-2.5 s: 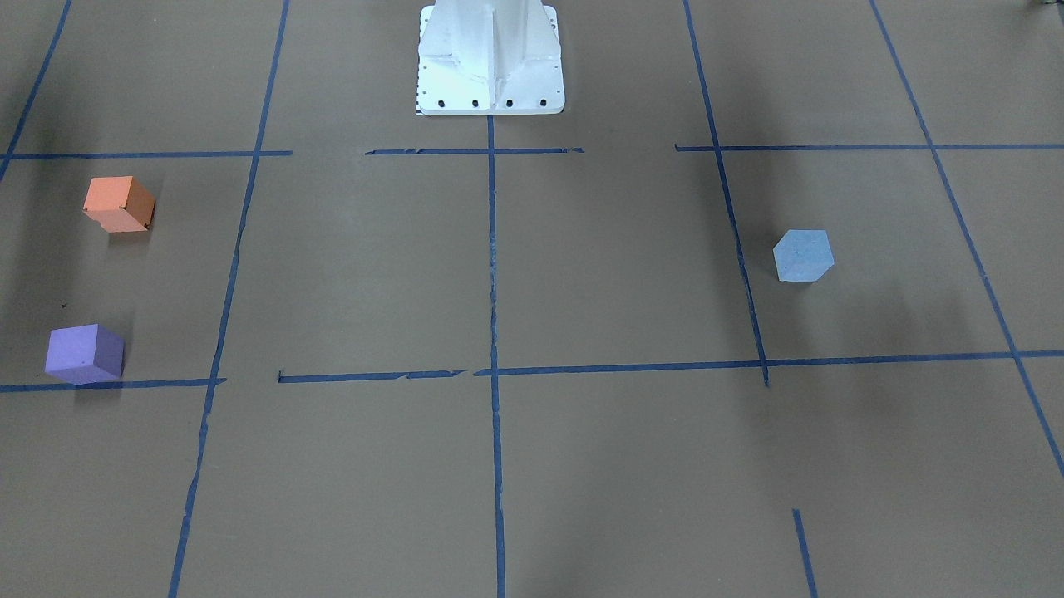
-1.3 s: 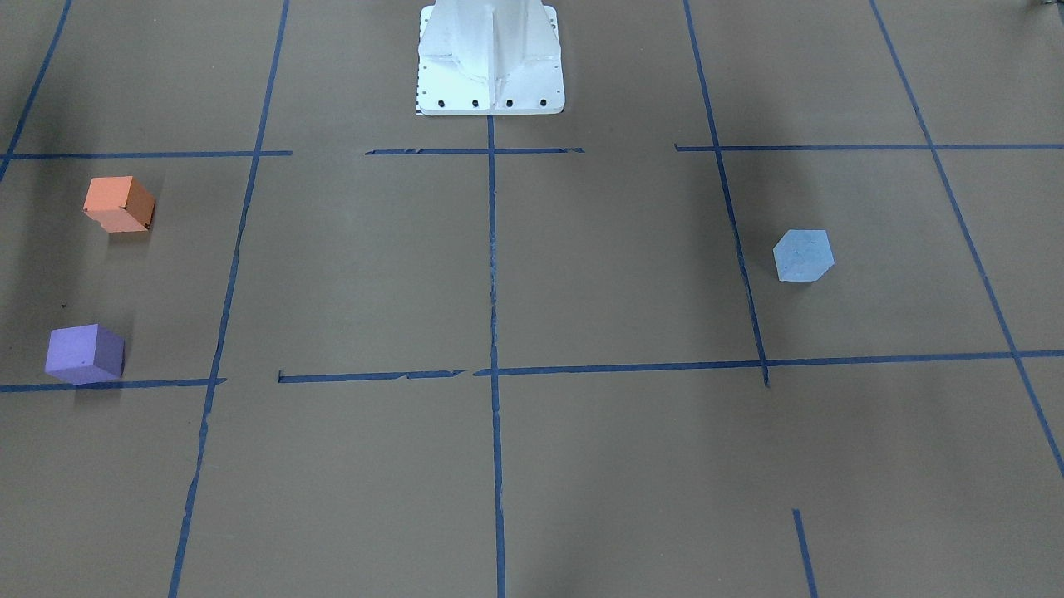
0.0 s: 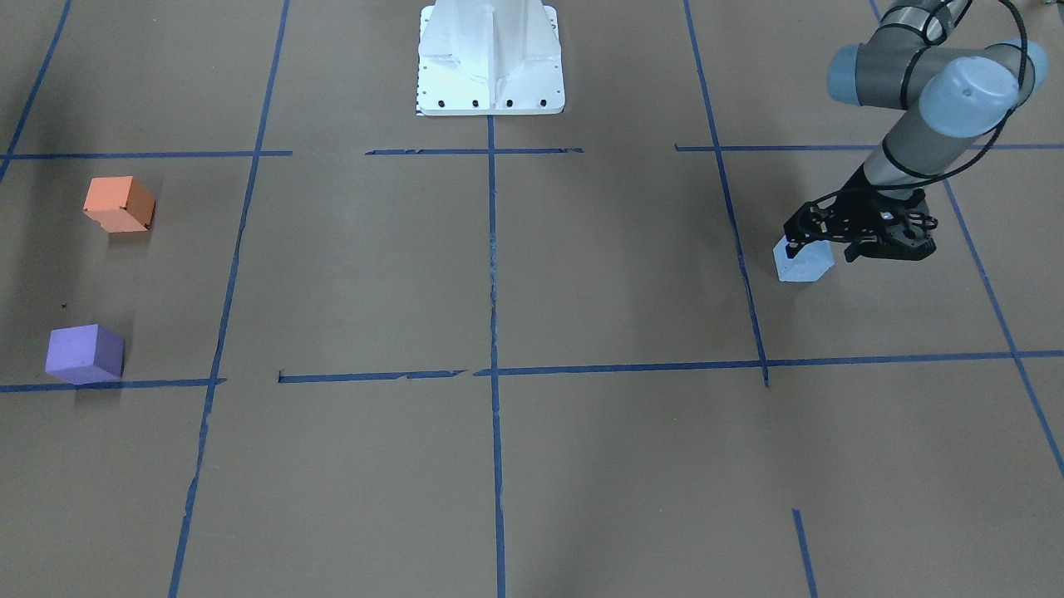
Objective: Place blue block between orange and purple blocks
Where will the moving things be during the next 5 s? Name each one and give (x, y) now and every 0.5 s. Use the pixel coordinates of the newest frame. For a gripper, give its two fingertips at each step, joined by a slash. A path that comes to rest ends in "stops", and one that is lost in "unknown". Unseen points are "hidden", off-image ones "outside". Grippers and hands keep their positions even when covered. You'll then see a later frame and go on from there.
light blue block: (803, 256) (803, 256) (803, 256) (718, 254) (629, 251) (540, 250) (509, 254) (493, 257) stops
robot's left gripper: (843, 259)/(789, 255) (828, 260)/(775, 258) (817, 258)/(767, 255) (785, 257)/(753, 256) (671, 245)/(638, 245) (553, 245)/(521, 245) (503, 254)/(472, 255) (514, 255)/(466, 256) (634, 243)/(569, 240) (877, 256)/(804, 245) outside/(1023, 204)
robot's right gripper: outside outside outside outside outside outside outside outside outside outside (120, 255)/(42, 277)

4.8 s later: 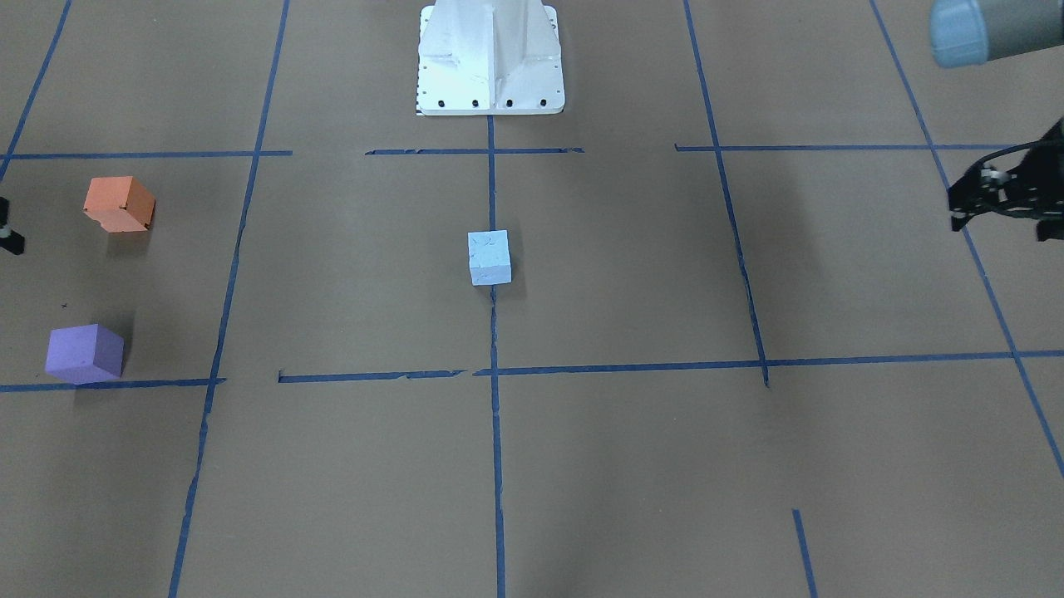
light blue block: (489, 257) (489, 257) (489, 257) (489, 257) (489, 257) (489, 257) (487, 261) (447, 270) (321, 278) (195, 278) (110, 264)
robot's left gripper: (1031, 237)/(953, 227) outside outside outside stops
robot's right gripper: (19, 248)/outside (278, 245)/(205, 261) (446, 237)/(379, 244) (528, 254)/(466, 258) (516, 263)/(457, 266) (515, 253)/(458, 256) (505, 252)/(462, 254) (491, 266)/(457, 268) (376, 286)/(339, 290) (208, 268)/(167, 270) (122, 250)/(81, 252)

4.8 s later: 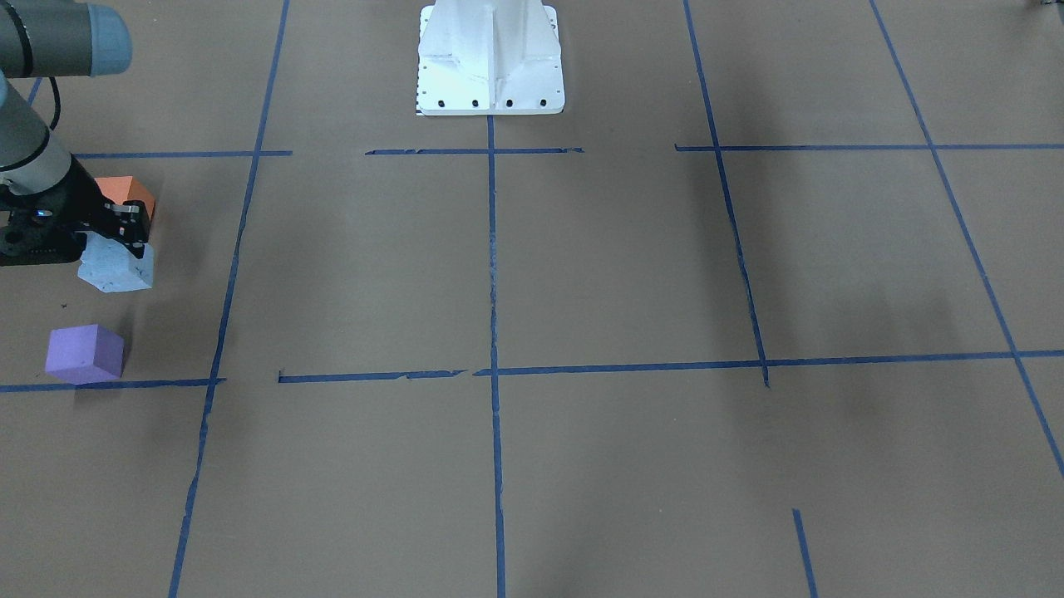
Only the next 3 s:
light blue block: (116, 262) (98, 266) (95, 267) (104, 266) stops
robot's right gripper: (142, 255)/(101, 257) (112, 257)/(73, 258) (121, 264)/(78, 264) (133, 262)/(78, 264) (63, 254)/outside outside outside

